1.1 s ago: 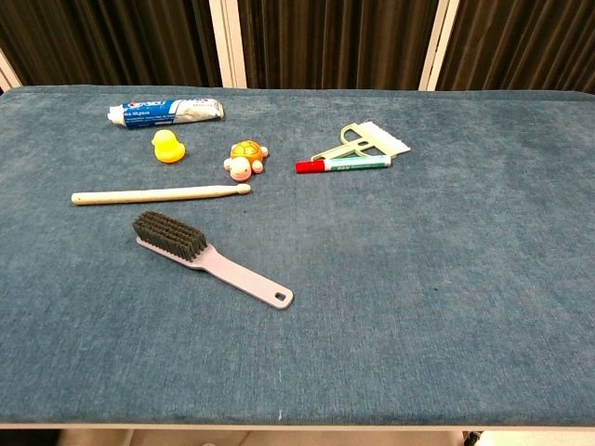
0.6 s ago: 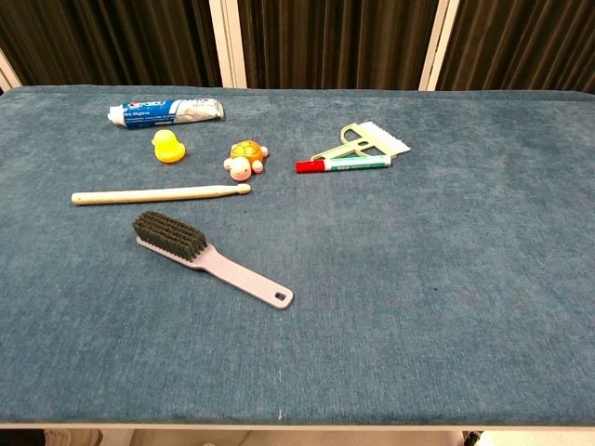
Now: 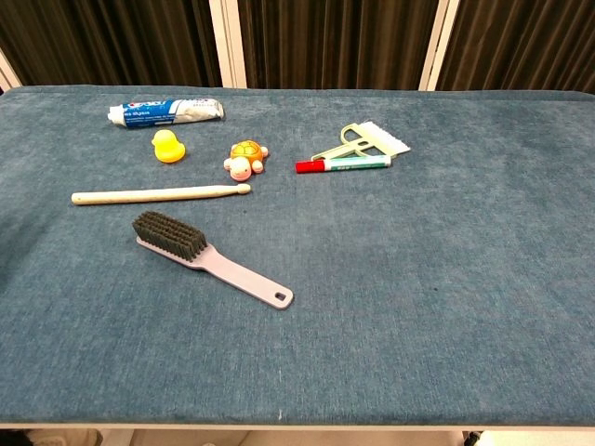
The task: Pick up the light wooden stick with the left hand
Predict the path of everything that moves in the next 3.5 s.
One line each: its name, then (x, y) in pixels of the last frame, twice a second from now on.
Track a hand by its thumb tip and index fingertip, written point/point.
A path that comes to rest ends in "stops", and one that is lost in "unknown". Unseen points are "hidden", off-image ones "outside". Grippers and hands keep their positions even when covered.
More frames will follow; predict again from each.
light wooden drumstick: (162, 194) (162, 194) (162, 194) (162, 194) (162, 194) (161, 194) (158, 191) (143, 158)
white robot hand with black fingers: outside (63, 208)/(93, 117) (139, 199)/(159, 146) (166, 198)/(172, 169) (174, 197)/(173, 181) (173, 198)/(168, 186) (171, 197)/(164, 185) (156, 165)/(150, 151)

